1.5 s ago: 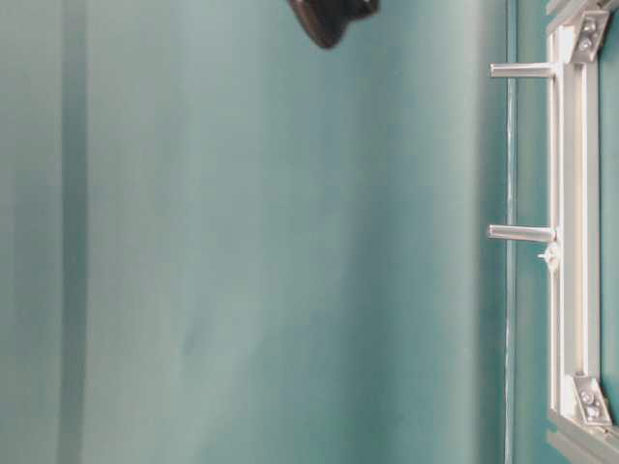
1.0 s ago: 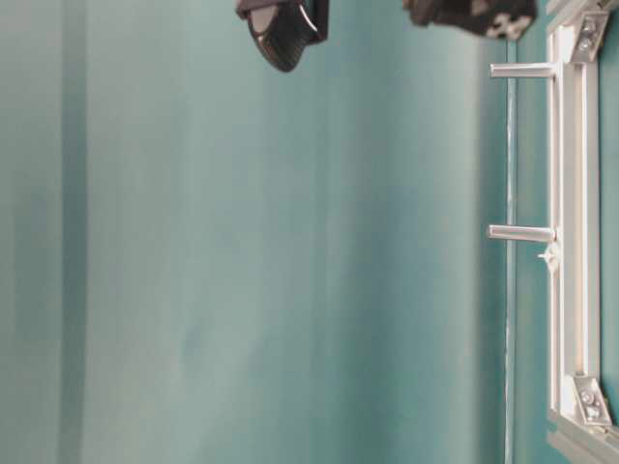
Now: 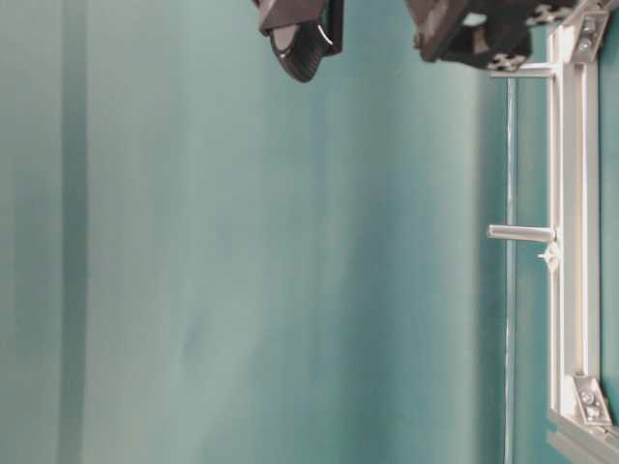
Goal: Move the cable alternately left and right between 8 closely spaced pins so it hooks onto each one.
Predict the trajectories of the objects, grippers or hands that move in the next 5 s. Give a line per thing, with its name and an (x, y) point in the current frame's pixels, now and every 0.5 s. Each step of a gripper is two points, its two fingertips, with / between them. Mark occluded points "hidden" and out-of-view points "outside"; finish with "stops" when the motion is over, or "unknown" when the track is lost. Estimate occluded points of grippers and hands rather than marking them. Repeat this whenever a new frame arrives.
white cable: hidden hidden hidden (604, 32) (606, 71) (609, 115) hidden hidden hidden hidden hidden
robot's right gripper: outside outside (613, 11)/outside (593, 53)/(596, 26) (590, 142)/(595, 115) (589, 151)/(594, 124) (601, 160)/(608, 130) outside outside outside outside

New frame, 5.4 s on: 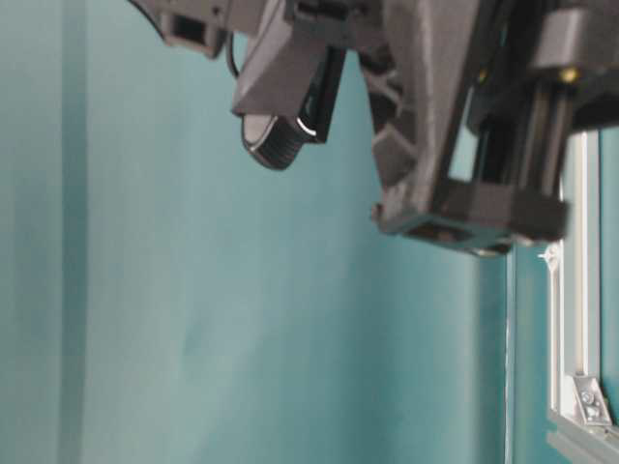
robot's right gripper: outside outside outside outside outside outside outside outside outside (604, 345)/(610, 315) outside

